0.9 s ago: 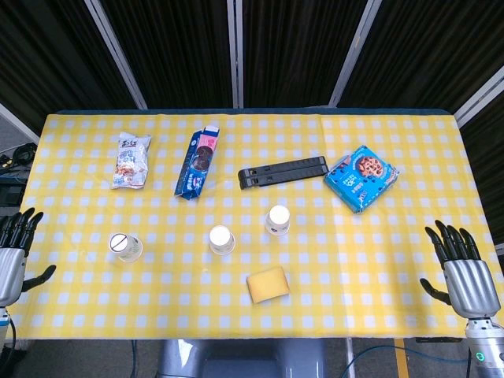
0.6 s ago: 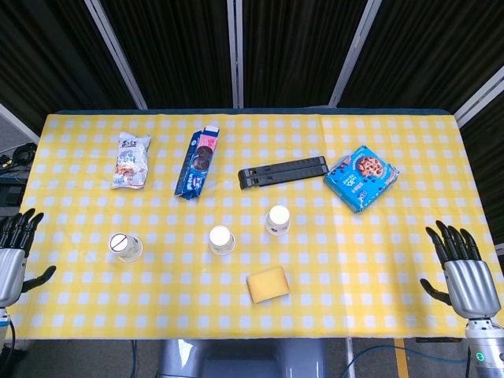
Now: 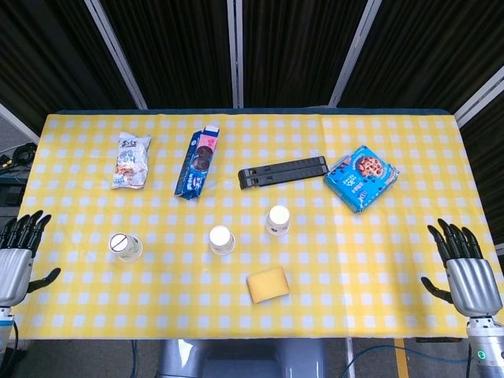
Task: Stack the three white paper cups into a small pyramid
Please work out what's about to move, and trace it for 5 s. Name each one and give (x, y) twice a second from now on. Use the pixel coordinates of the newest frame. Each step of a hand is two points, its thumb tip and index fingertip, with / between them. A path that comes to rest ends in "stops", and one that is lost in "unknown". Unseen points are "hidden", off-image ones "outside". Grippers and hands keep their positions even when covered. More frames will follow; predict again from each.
white paper cup with black line: (126, 247) (126, 247) (126, 247) (126, 247) (132, 246) (154, 241) (189, 236) (202, 239) stops
white paper cup: (221, 240) (221, 240) (221, 240) (221, 240) (221, 240) (221, 240) (224, 241) (230, 242) stops
left hand: (60, 269)/(50, 215) (80, 266)/(81, 227) (100, 265)/(109, 225) (110, 261)/(120, 229) (119, 256)/(128, 231) (141, 248)/(151, 227) (177, 241)/(187, 221) (190, 247)/(203, 217) (164, 255)/(177, 208) (102, 262)/(106, 211) (79, 263)/(75, 208)
right hand: (422, 278)/(428, 226) (425, 277)/(433, 225) (426, 277)/(435, 224) (426, 277)/(436, 224) (425, 278)/(435, 225) (427, 278)/(437, 224) (431, 276)/(444, 223) (432, 276)/(444, 223) (423, 277)/(431, 224) (386, 270)/(386, 219) (324, 252)/(317, 208)

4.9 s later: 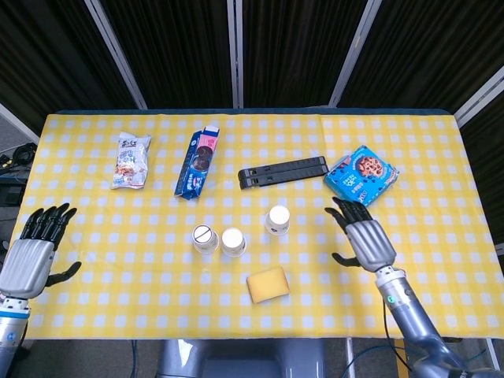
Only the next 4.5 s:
white paper cup: (277, 220) (277, 220) (277, 220) (275, 222) (266, 218) (236, 229) (216, 235) stops
right hand: (332, 254)/(325, 209) (291, 242)/(283, 205) (284, 232)/(276, 198) (281, 228)/(274, 206) (275, 227)/(265, 204) (246, 238)/(233, 215) (225, 244)/(212, 221) (222, 242)/(209, 220) (237, 240)/(221, 200) (310, 235)/(301, 188)

